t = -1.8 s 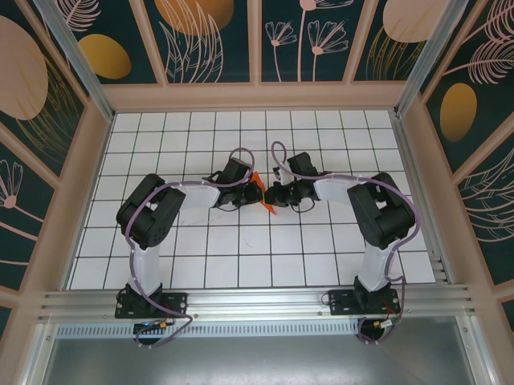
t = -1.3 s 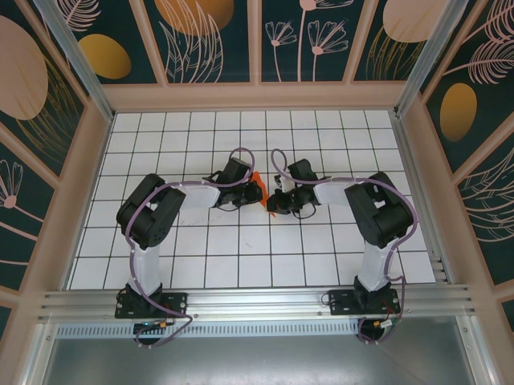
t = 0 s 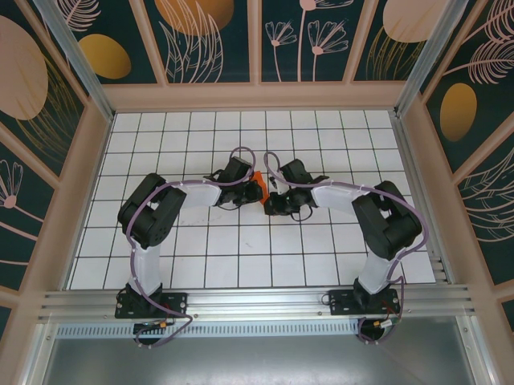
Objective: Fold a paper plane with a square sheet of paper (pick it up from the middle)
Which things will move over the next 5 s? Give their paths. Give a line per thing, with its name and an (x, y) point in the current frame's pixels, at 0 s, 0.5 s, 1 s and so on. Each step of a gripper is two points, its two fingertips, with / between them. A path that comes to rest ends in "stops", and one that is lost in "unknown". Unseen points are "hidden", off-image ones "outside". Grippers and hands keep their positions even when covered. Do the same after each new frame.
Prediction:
robot's right gripper: (266, 212)/(268, 212) (270, 212)/(272, 212) (272, 213)/(274, 213) (273, 207)/(278, 208) (270, 210)/(274, 210) (269, 211)/(272, 211) (272, 206)/(274, 206) (266, 209)/(268, 209) (269, 211)/(270, 211) (272, 210)/(274, 210) (273, 211)/(275, 212)

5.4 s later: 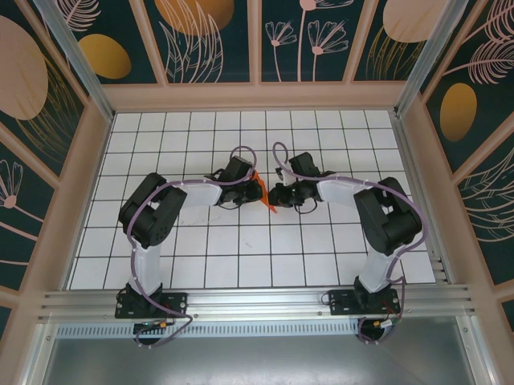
robot's left gripper: (257, 195)/(259, 194) (257, 195)/(259, 194) (257, 195)/(259, 194) (257, 195)/(259, 194) (257, 195)/(259, 194) (257, 195)/(259, 194) (257, 195)/(259, 194) (257, 195)/(259, 194) (257, 194)/(259, 194) (246, 185)/(249, 184) (244, 181)/(247, 180)
robot's right gripper: (269, 202)/(271, 203) (267, 206)/(269, 207) (268, 206)/(270, 206) (268, 210)/(270, 210) (270, 210)/(271, 210) (270, 212)/(272, 212) (275, 216)/(276, 216) (268, 202)/(270, 202) (269, 208)/(271, 208) stops

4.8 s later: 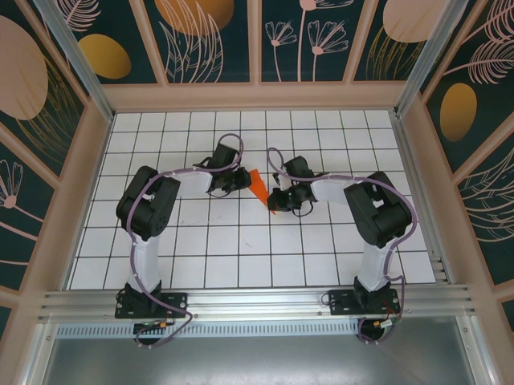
robot's left gripper: (244, 182)/(248, 181) (231, 169)/(234, 168) (229, 162)/(232, 161) (257, 186)/(260, 185) (250, 184)/(253, 183) (243, 177)/(246, 176) (232, 171)/(235, 170) (219, 165)/(223, 163) (259, 186)/(261, 186) (257, 188)/(260, 187) (246, 183)/(250, 181)

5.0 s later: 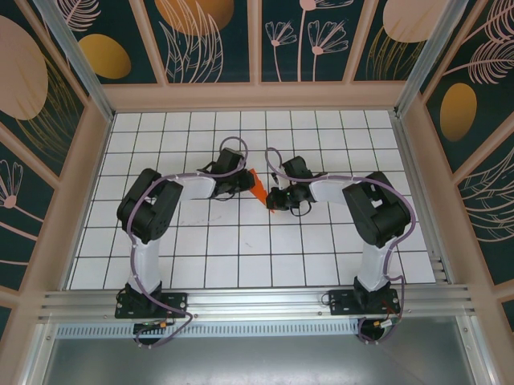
orange paper plane: (255, 185) (253, 184) (253, 185) (253, 185) (254, 187) (255, 189) (269, 176) (276, 192) (272, 196) stops
robot's left gripper: (246, 183)/(251, 182) (212, 171)/(230, 166) (216, 174)/(237, 166) (239, 183)/(257, 176) (238, 188)/(247, 184) (240, 188)/(240, 188) (256, 173)/(256, 173) (266, 190)/(266, 190) (258, 193)/(258, 193) stops
robot's right gripper: (268, 207)/(269, 207) (266, 205)/(269, 205) (273, 178)/(287, 178) (295, 180)/(315, 184) (301, 181)/(321, 186) (301, 183)/(319, 187) (298, 174)/(316, 179) (287, 183)/(300, 186) (274, 198)/(286, 199) (272, 200)/(282, 201) (269, 203)/(277, 203)

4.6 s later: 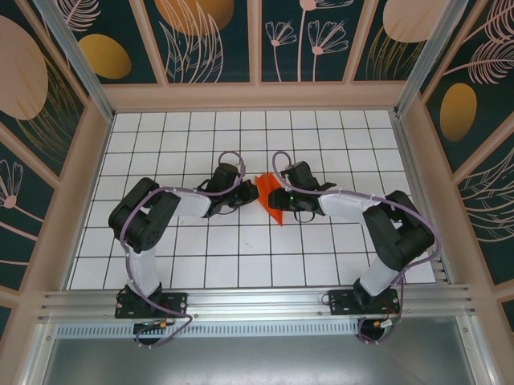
orange paper plane: (271, 196) (270, 196) (270, 197) (267, 196) (263, 196) (264, 169) (262, 156) (261, 151) stops
robot's left gripper: (258, 193)/(258, 193) (258, 194)/(258, 194) (258, 194)/(258, 194) (236, 193)/(242, 189) (224, 194)/(234, 187) (199, 195)/(218, 182) (185, 199)/(207, 185) (181, 199)/(204, 186) (150, 175)/(177, 161) (123, 193)/(151, 178) (132, 187)/(161, 180)
robot's right gripper: (271, 202)/(281, 202) (271, 204)/(278, 204) (270, 205)/(277, 204) (269, 204)/(275, 204) (269, 204)/(274, 204) (269, 180)/(270, 180) (266, 160)/(266, 160) (259, 157)/(268, 157) (288, 118)/(317, 123) (367, 161)/(393, 175) (360, 171)/(387, 180)

